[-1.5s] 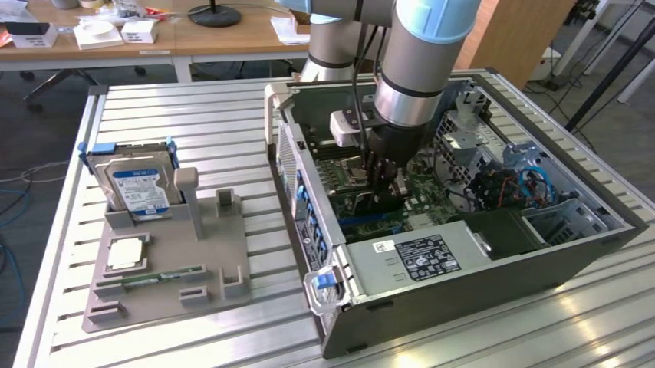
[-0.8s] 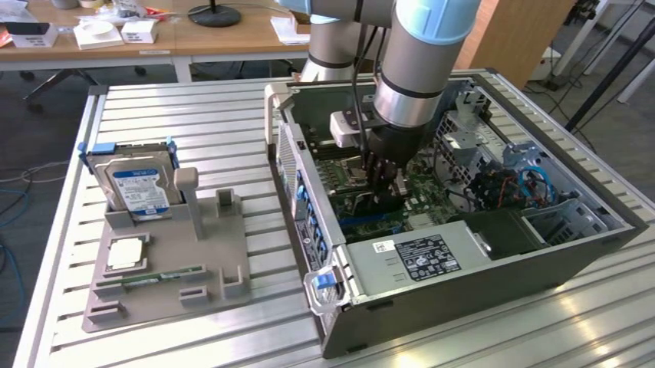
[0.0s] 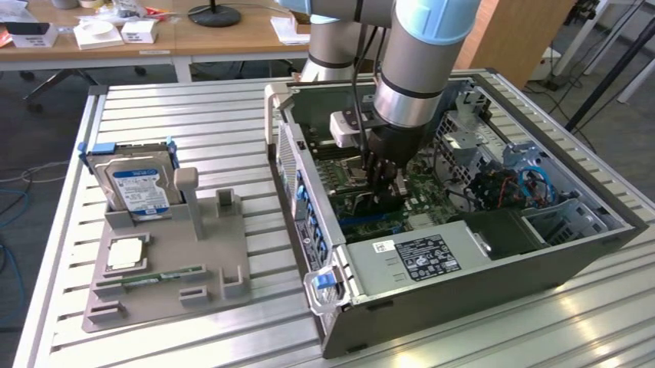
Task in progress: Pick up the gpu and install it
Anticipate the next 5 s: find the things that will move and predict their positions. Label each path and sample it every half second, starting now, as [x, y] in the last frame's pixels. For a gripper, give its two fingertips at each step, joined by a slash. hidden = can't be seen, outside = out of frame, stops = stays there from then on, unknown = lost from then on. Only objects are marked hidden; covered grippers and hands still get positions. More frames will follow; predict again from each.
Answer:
gripper: [379, 200]/[383, 208] [379, 200]/[383, 208] [379, 200]/[383, 209] [378, 199]/[383, 210] [378, 198]/[384, 210] [380, 191]/[386, 203] [384, 182]/[389, 193] [387, 171]/[393, 183] [390, 161]/[397, 173] [393, 152]/[400, 163] [395, 147]/[402, 159]

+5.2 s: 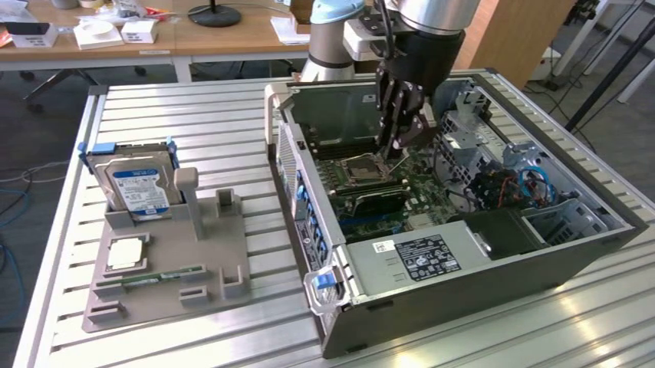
gripper: [395, 147]/[402, 159] [395, 147]/[402, 159] [395, 147]/[402, 159] [396, 149]/[400, 157] [398, 153]/[398, 153] [398, 153]/[398, 153] [396, 158]/[396, 158] [395, 163]/[395, 163] [393, 167]/[393, 167] [392, 172]/[392, 172] [390, 176]/[390, 176]

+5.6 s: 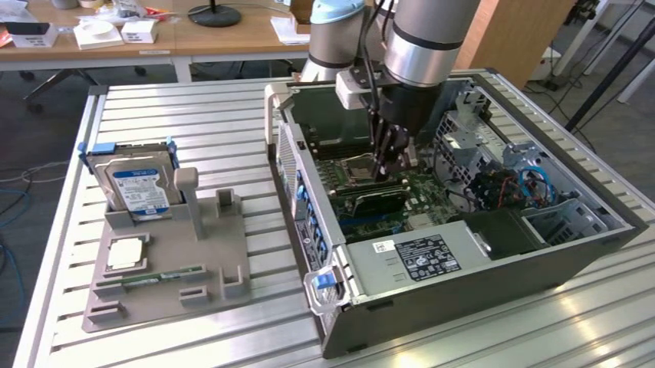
gripper: [389, 181]/[389, 181] [388, 182]/[388, 182] [387, 184]/[387, 184] [386, 187]/[386, 187] [385, 186]/[386, 186] [385, 186]/[385, 186] [384, 189]/[384, 189] stops

